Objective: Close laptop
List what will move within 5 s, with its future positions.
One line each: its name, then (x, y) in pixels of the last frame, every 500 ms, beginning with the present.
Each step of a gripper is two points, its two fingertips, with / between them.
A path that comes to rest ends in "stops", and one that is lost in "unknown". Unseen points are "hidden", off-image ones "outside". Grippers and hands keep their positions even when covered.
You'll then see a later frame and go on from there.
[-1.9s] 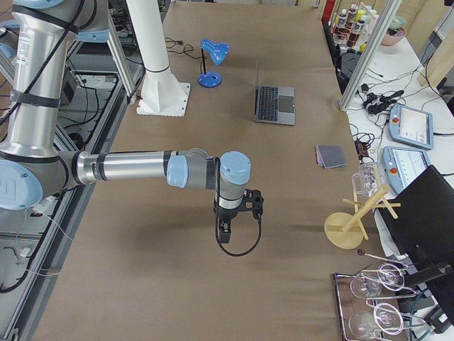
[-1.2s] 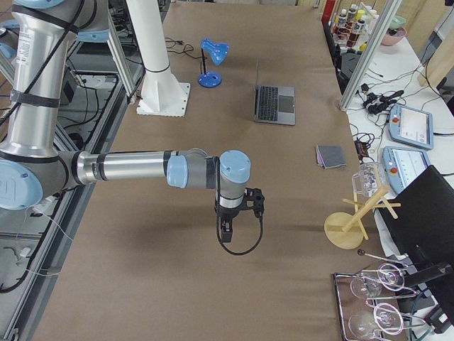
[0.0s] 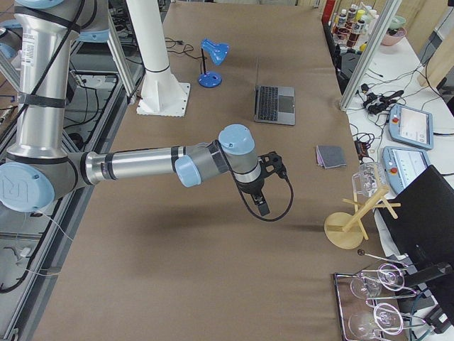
robot's left gripper: outside outside (265, 15)/(262, 14) (253, 29)/(252, 27) (245, 42)/(245, 42) (243, 54)/(243, 54) (245, 60)/(245, 60) (248, 62)/(248, 62) (253, 62)/(253, 62) (263, 61)/(263, 61) (272, 65)/(272, 65)
robot's right gripper: (254, 192)/(264, 213) (259, 174)/(267, 194) (257, 139)/(259, 160) (242, 112)/(240, 126) (239, 101)/(239, 101) (240, 88)/(240, 88) (244, 84)/(244, 84) (251, 86)/(251, 86) (256, 89)/(256, 89) (259, 89)/(259, 89) (270, 93)/(270, 93)

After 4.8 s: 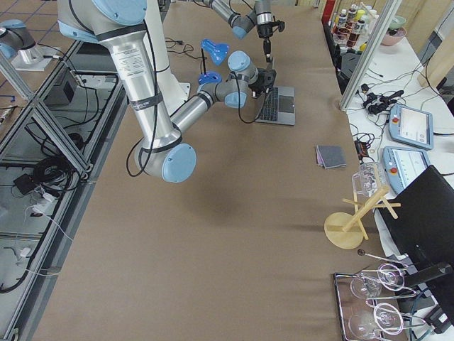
robot's left gripper: (269, 63)/(269, 63) (278, 67)/(278, 67) (287, 72)/(287, 72) (289, 85)/(289, 85) (290, 80)/(290, 80) (283, 53)/(283, 54) (277, 23)/(274, 28) outside/(265, 5) outside stops
robot's right gripper: (265, 91)/(265, 91) (277, 98)/(277, 98) (286, 108)/(286, 108) (289, 118)/(289, 118) (291, 110)/(291, 110) (292, 118)/(291, 122) (274, 142)/(275, 159) (247, 185)/(250, 205) (224, 214)/(229, 237) (222, 220)/(225, 244) (221, 219)/(225, 244)

